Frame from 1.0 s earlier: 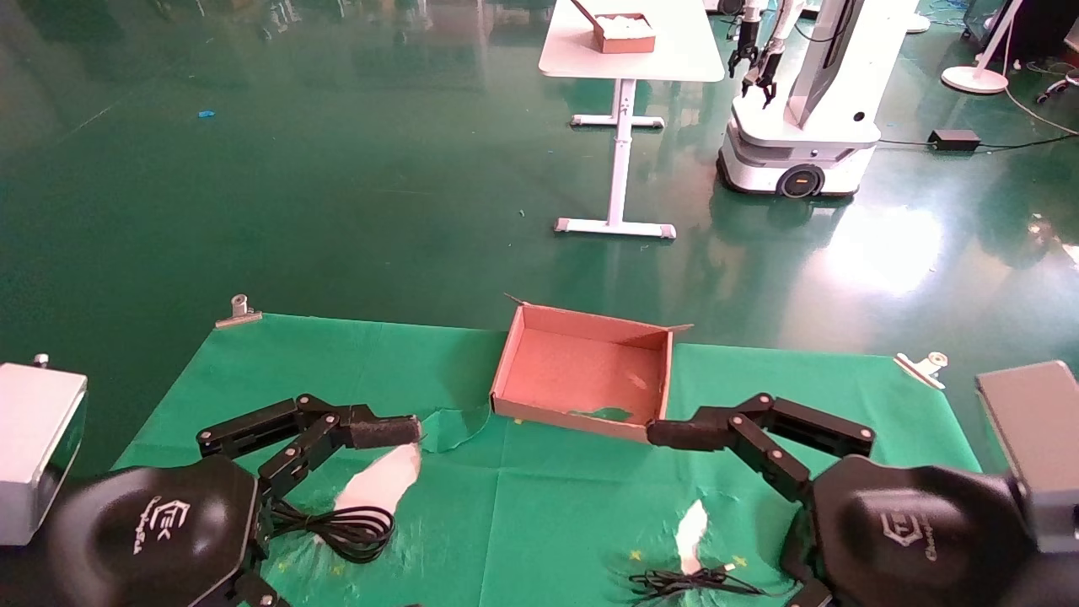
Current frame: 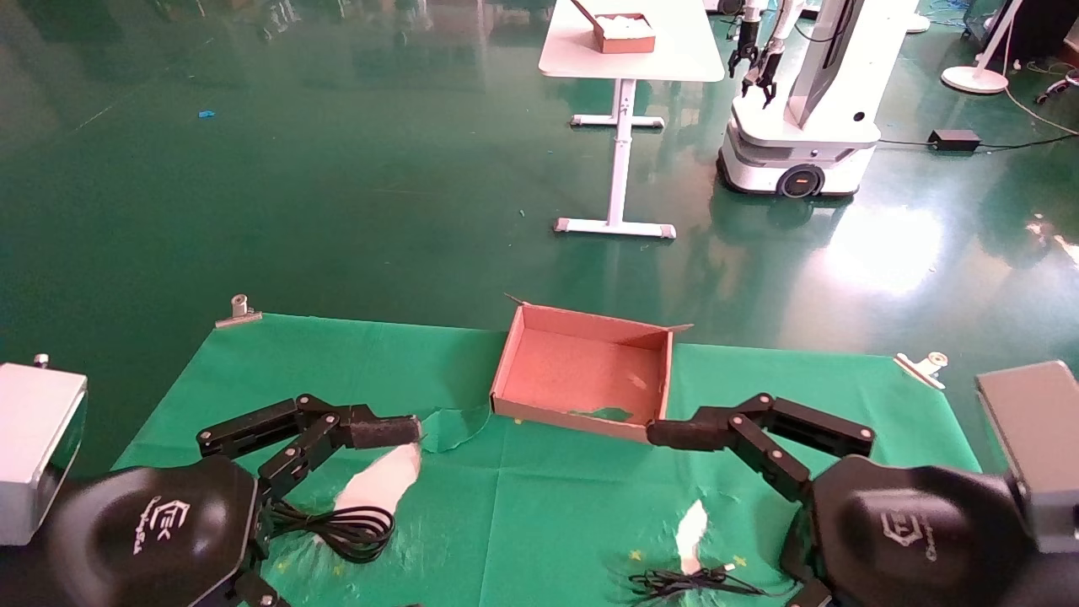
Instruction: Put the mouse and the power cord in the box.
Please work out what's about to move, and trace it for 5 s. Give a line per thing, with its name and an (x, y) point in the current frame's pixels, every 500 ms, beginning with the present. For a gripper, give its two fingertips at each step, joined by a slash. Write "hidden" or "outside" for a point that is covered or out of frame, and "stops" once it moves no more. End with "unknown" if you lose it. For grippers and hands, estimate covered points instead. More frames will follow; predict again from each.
black coiled power cord: (315, 533) (315, 533) (315, 533) (315, 533) (315, 533) (315, 533) (315, 533) (315, 531) (317, 522) (319, 508) (319, 499)
robot's left gripper: (408, 601)/(406, 452) outside/(409, 467) outside/(386, 540) (308, 551)/(325, 480) (308, 536)/(325, 472) (309, 534)/(325, 470) (309, 534)/(325, 469) (310, 533)/(325, 471) (315, 525)/(326, 479) (320, 511)/(324, 492) (340, 470)/(342, 461)
robot's right gripper: (658, 580)/(667, 435) (658, 583)/(667, 439) outside/(687, 509) outside/(704, 526) outside/(718, 541) outside/(716, 547) (707, 600)/(702, 526) (709, 595)/(704, 524) (704, 589)/(700, 533) (699, 575)/(698, 548) (698, 517)/(698, 510)

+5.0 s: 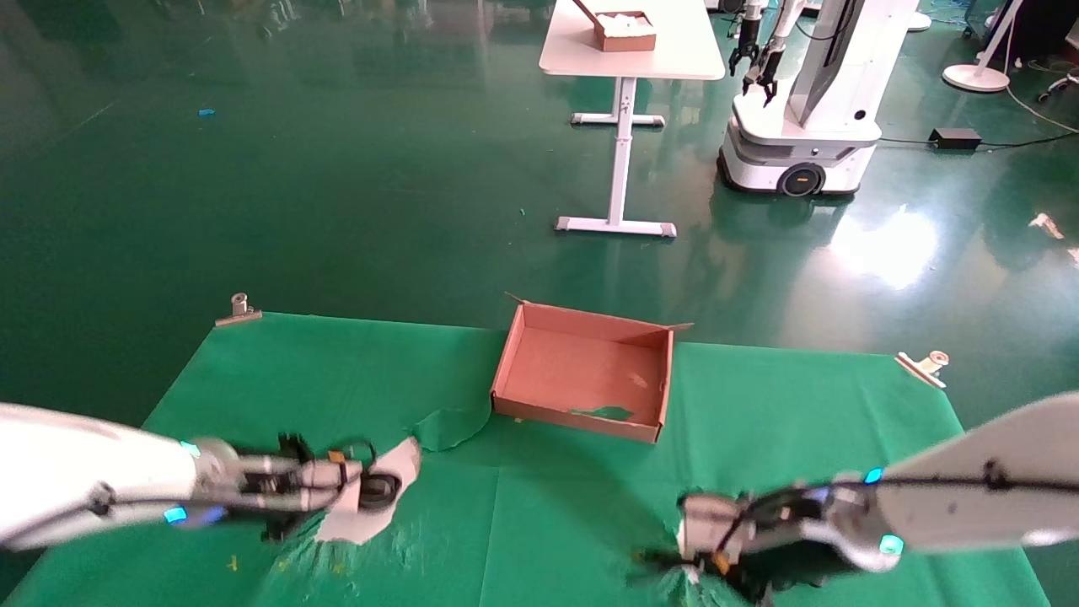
black coiled power cord: (319, 499) (526, 346) (574, 356) (602, 395) (604, 417) stops
black wired mouse: hidden (803, 459) (783, 432) (762, 421) (711, 396) (648, 369) (622, 374) (627, 376) stops
robot's left gripper: (340, 470)/(342, 461) (514, 362)/(515, 353) (576, 355)/(578, 347) (577, 359)/(582, 341) (535, 348)/(544, 308) (397, 332)/(402, 277) (386, 336)/(391, 278) (388, 336)/(393, 279) (388, 337)/(394, 279) (411, 401)/(407, 343) (463, 479)/(445, 418)
robot's right gripper: (698, 517)/(698, 510) (782, 359)/(783, 354) (806, 301)/(807, 296) (731, 310)/(731, 304) (705, 292)/(706, 286) (627, 269)/(628, 264) (604, 297)/(605, 292) (605, 301)/(606, 285) (590, 345)/(599, 304) (582, 386)/(605, 324) (596, 426)/(624, 347)

